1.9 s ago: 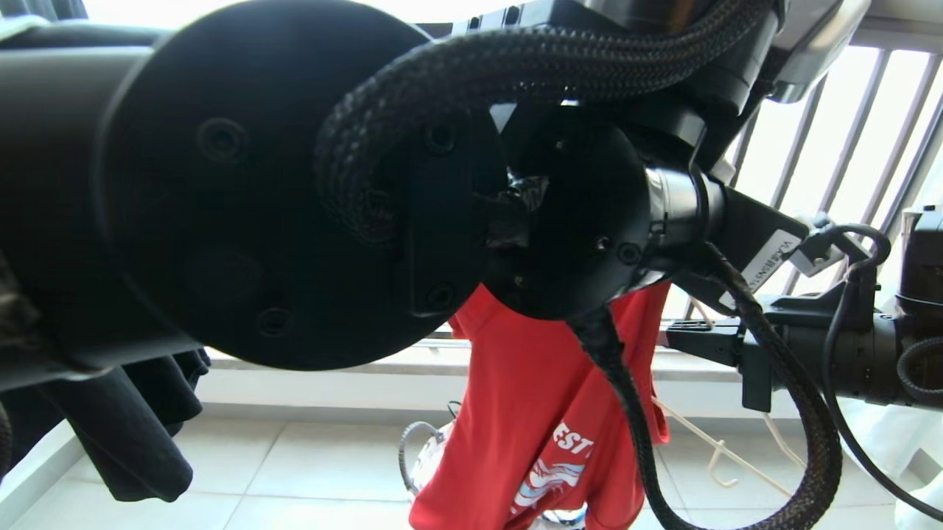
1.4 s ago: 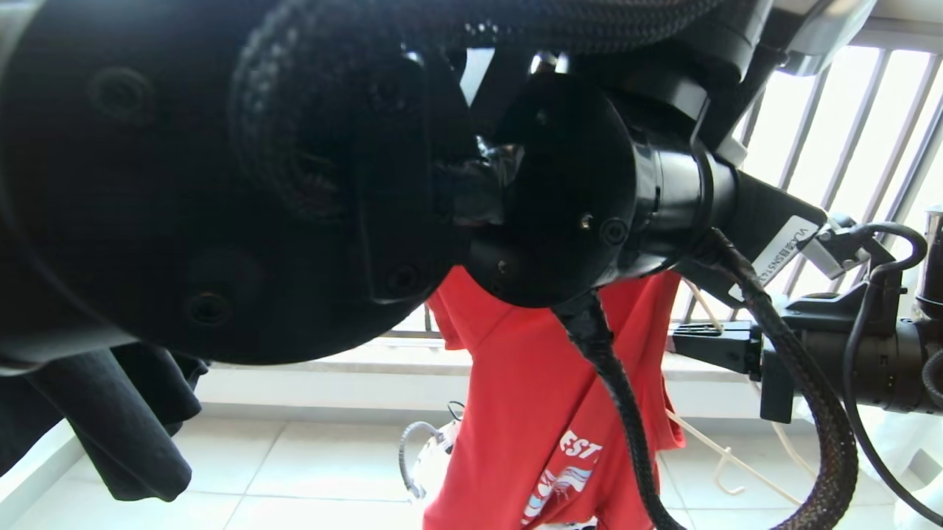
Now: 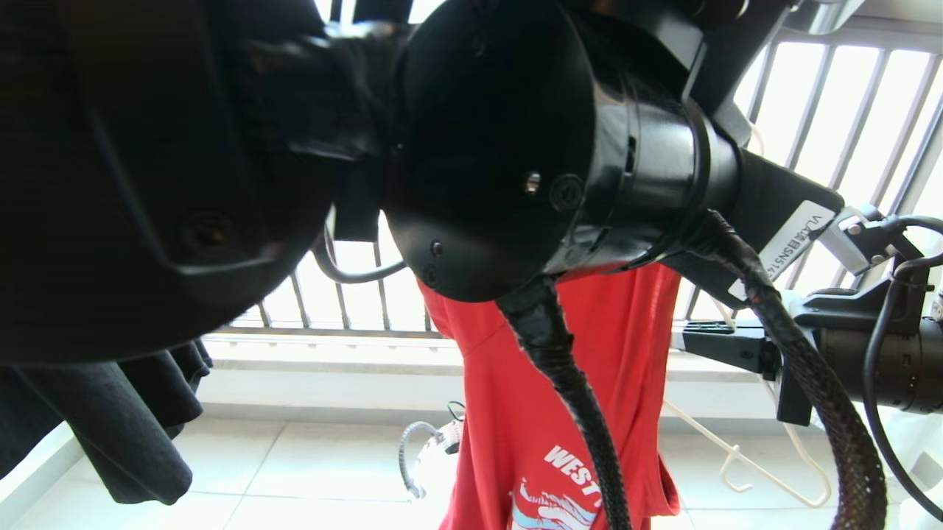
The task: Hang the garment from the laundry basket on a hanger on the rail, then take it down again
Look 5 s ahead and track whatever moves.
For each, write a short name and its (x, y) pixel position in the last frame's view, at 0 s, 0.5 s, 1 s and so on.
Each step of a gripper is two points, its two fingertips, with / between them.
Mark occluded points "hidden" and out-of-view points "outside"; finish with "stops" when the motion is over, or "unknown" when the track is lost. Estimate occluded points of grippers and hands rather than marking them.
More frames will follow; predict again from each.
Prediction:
red T-shirt: (557, 383) (558, 379) (557, 374) (529, 366) (482, 413) (460, 415) (464, 415) (468, 413) (473, 408) (481, 402) (487, 399)
white wire hanger: (642, 322) (642, 321) (641, 319) (617, 290) (561, 335) (549, 350) (550, 347) (553, 344) (559, 338) (566, 330) (572, 324)
robot's left gripper: (671, 158)/(795, 221) (587, 141)/(684, 190) (458, 119)/(463, 121) (357, 162)/(361, 164) (375, 229)/(378, 233) (435, 273)/(437, 277) (483, 252)/(486, 255) (489, 247)/(523, 290) (504, 252)/(560, 322) (531, 252)/(607, 317) (539, 262)/(620, 335)
robot's right gripper: (660, 337)/(661, 335) (661, 335)/(662, 333) (662, 337)/(663, 335) (659, 322)/(659, 319) (613, 395)/(613, 391) (612, 405)/(611, 401) (612, 406)/(611, 402) (616, 394)/(615, 390) (620, 390)/(619, 386) (628, 383)/(628, 379) (635, 376)/(635, 372)

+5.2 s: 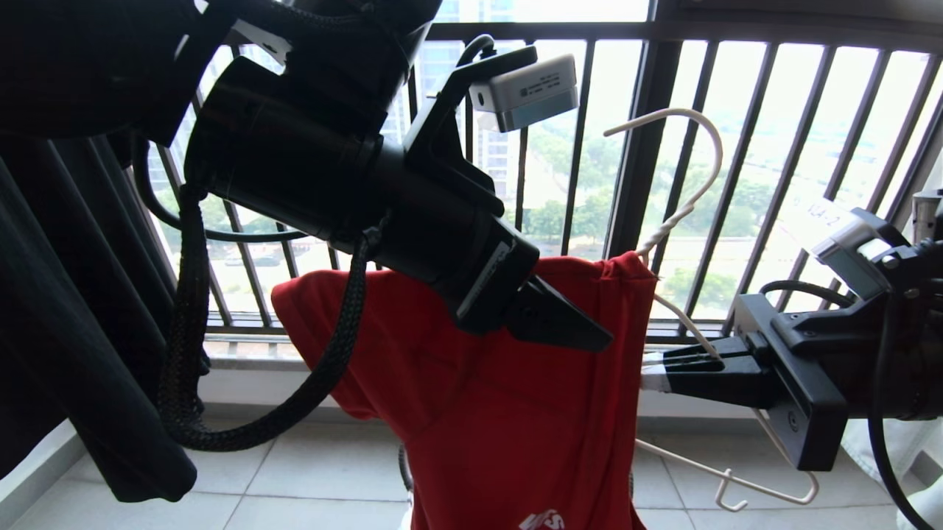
red T-shirt: (489, 397) (492, 397) (482, 405) (483, 411) (463, 407) (438, 400) (398, 368) (377, 319) (421, 294) (410, 280) (404, 280)
white wire hanger: (575, 322) (577, 320) (565, 336) (565, 339) (534, 324) (494, 305) (436, 250) (398, 183) (445, 147) (438, 130) (441, 129)
robot's left gripper: (540, 264)/(621, 338) (558, 279)/(604, 321) (580, 297)/(586, 303) (585, 296)/(591, 302) (582, 293)/(589, 299) (552, 280)/(558, 286) (487, 221)/(492, 225) (440, 160)/(445, 162) (458, 118)/(465, 118) (449, 100)/(455, 100) (450, 91)/(456, 91)
robot's right gripper: (637, 374)/(637, 370) (641, 367)/(641, 363) (644, 362)/(643, 358) (645, 358)/(644, 349) (654, 375)/(646, 320) (679, 357)/(672, 292) (714, 344)/(701, 277) (718, 332)/(717, 330) (684, 354)/(684, 354) (615, 368)/(625, 374) (568, 356)/(601, 377)

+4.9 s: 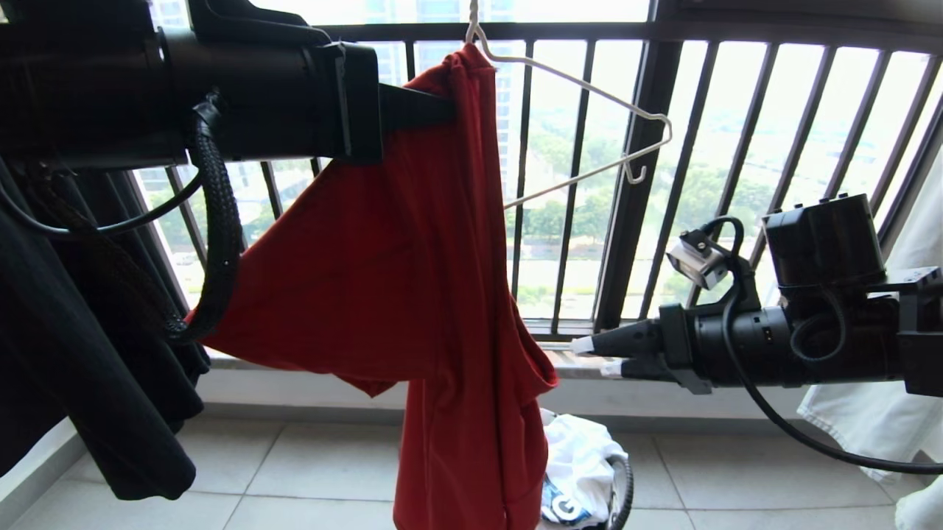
red T-shirt: (401, 283) (415, 272) (421, 271) (419, 271) (417, 261) (415, 252) (414, 259) (404, 288) (394, 321) (388, 349) (392, 385)
white wire hanger: (436, 132) (455, 119) (462, 120) (461, 122) (458, 108) (457, 95) (450, 103) (440, 149) (428, 200) (418, 236) (415, 288)
robot's left gripper: (448, 100)/(455, 100) (468, 80)/(475, 80) (470, 86)/(477, 86) (467, 86)/(475, 86) (468, 64)/(476, 64) (470, 53)/(478, 53) (466, 59)/(473, 59) (461, 107)/(468, 108) (455, 132)/(462, 133) (442, 172)/(449, 174) (439, 251)/(445, 255)
robot's right gripper: (576, 354)/(605, 373) (554, 342)/(593, 370) (564, 322)/(604, 355) (570, 322)/(611, 351) (562, 344)/(604, 365) (549, 357)/(595, 376) (568, 353)/(593, 359) (597, 336)/(598, 337) (606, 330)/(607, 330) (620, 318)/(621, 318) (626, 311)/(627, 311)

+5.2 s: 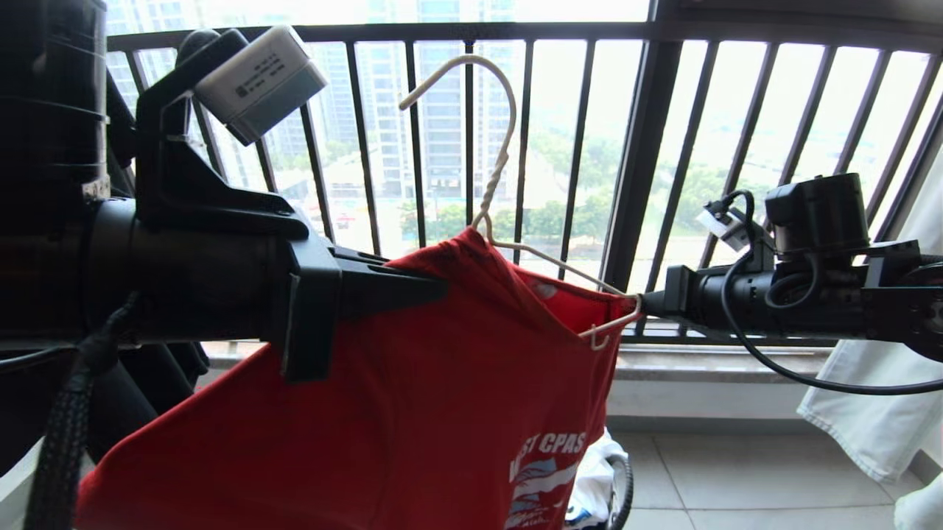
red T-shirt: (395, 400) (404, 392) (402, 371) (417, 375) (426, 386) (433, 399) (460, 400) (499, 378) (529, 360) (534, 354) (539, 348)
white wire hanger: (415, 312) (417, 298) (413, 263) (417, 270) (428, 285) (435, 307) (451, 315) (473, 293) (492, 277) (501, 277) (511, 277)
robot's left gripper: (441, 275)/(447, 279) (444, 232)/(450, 237) (439, 214)/(445, 218) (431, 224)/(437, 228) (434, 245)/(440, 250) (444, 274)/(450, 279) (472, 273)/(477, 278) (494, 252)/(500, 256) (479, 246)/(486, 250) (489, 273)/(496, 277) (506, 262)/(514, 265)
robot's right gripper: (628, 309)/(629, 310) (628, 310)/(628, 310) (632, 304)/(633, 305) (648, 296)/(649, 296) (664, 284)/(665, 284) (668, 279)/(669, 279) (686, 256)/(687, 256) (715, 170)/(716, 171) (695, 161)/(696, 161) (671, 148)/(673, 148) (637, 129)/(639, 128)

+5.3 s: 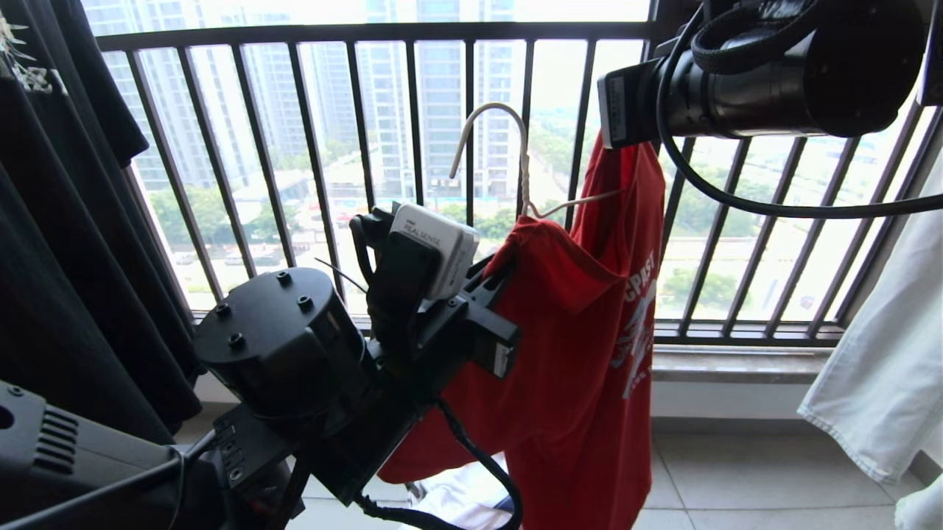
red T-shirt: (542, 344) (552, 328) (565, 314) (569, 302) (569, 279) (576, 276) (589, 270) (613, 272) (603, 287) (571, 294) (566, 294)
white wire hanger: (516, 277) (530, 255) (530, 233) (522, 221) (522, 199) (522, 202) (536, 210) (557, 218) (563, 218) (562, 215) (555, 209)
robot's left gripper: (510, 253)/(518, 257) (511, 226)/(519, 229) (499, 209)/(507, 212) (491, 198)/(499, 199) (488, 175)/(497, 176) (490, 180)/(498, 181) (498, 188)/(506, 189) (526, 203)/(535, 205) (536, 202)/(545, 203) stops
robot's right gripper: (620, 113)/(621, 113) (619, 86)/(621, 85) (597, 85)/(599, 84) (570, 93)/(572, 93) (549, 114)/(551, 114) (538, 120)/(540, 120) (546, 103)/(548, 102) (547, 79)/(549, 78) (535, 92)/(537, 92) (511, 95)/(577, 78) (508, 99)/(613, 72)

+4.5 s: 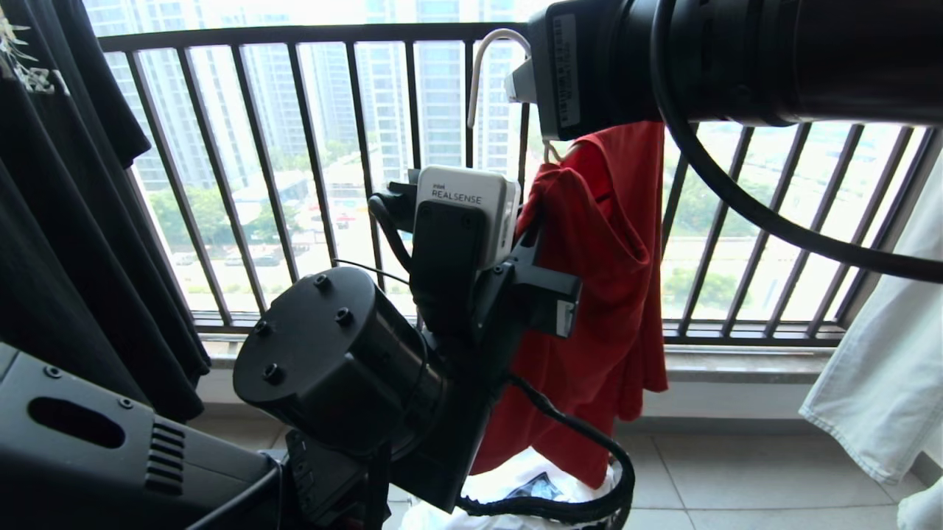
red T-shirt: (572, 294) (566, 294) (557, 283) (544, 267) (536, 287) (539, 327) (543, 363) (544, 395) (553, 417) (568, 434) (567, 437)
white wire hanger: (563, 215) (556, 209) (544, 196) (532, 182) (529, 196) (526, 228) (522, 266) (516, 305) (513, 330) (517, 348) (514, 350)
robot's left gripper: (537, 201)/(546, 203) (535, 200)/(545, 201) (517, 182)/(527, 183) (508, 164)/(518, 165) (523, 184)/(532, 185) (517, 203)/(525, 204) (510, 247)/(517, 250) (498, 274)/(504, 277) (487, 314)/(493, 320) (483, 330)/(488, 337) (480, 330)/(484, 337)
robot's right gripper: (512, 95)/(573, 80) (507, 96)/(611, 70) (543, 130)/(660, 92) (710, 118)/(750, 102) (810, 132)/(812, 130) (820, 173)/(821, 171) (769, 188)/(770, 186) (718, 202)/(739, 162) (697, 303)/(716, 208) (724, 378)/(702, 240) (690, 397)/(659, 255)

